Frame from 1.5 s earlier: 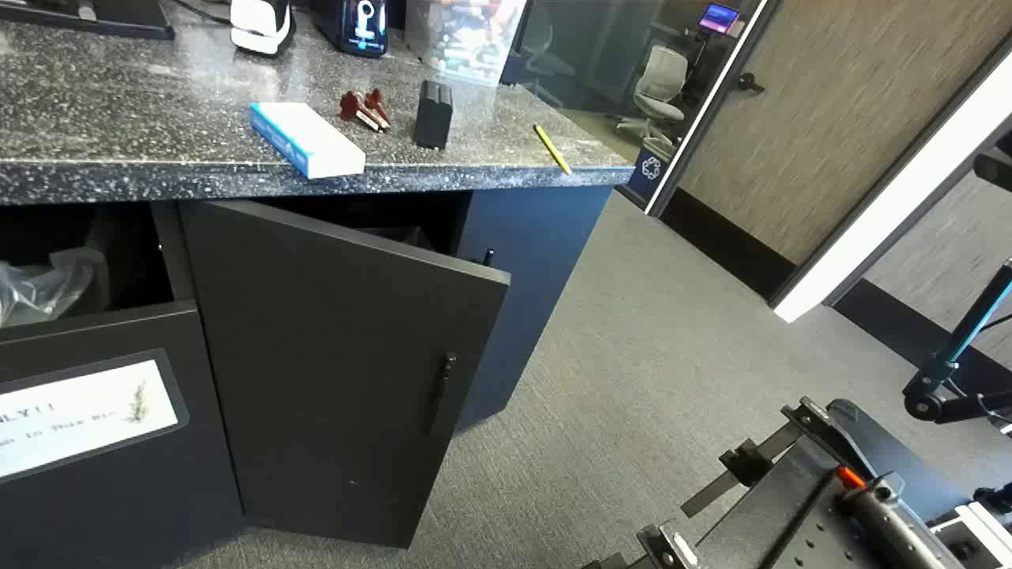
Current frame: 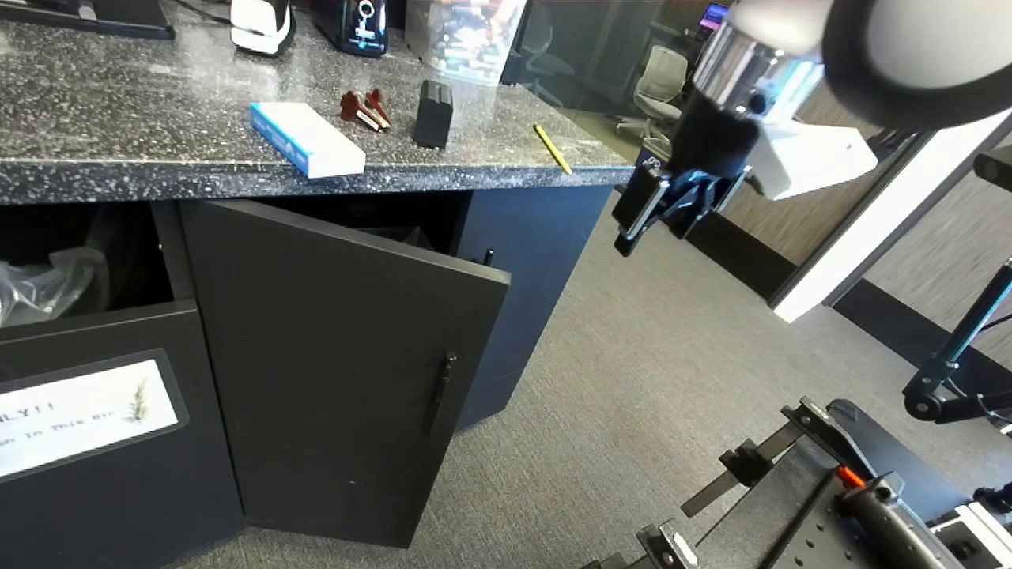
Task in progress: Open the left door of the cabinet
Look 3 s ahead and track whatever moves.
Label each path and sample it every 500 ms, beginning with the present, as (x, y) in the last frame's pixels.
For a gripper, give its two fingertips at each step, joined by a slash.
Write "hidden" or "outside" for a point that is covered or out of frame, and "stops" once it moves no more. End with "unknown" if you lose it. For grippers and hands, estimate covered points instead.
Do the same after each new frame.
black robot gripper: (623, 253)/(680, 236) (555, 263)/(609, 246) (507, 256)/(561, 243) (482, 265)/(532, 252) (471, 274)/(520, 263) (465, 282)/(513, 272) (460, 290)/(506, 281)

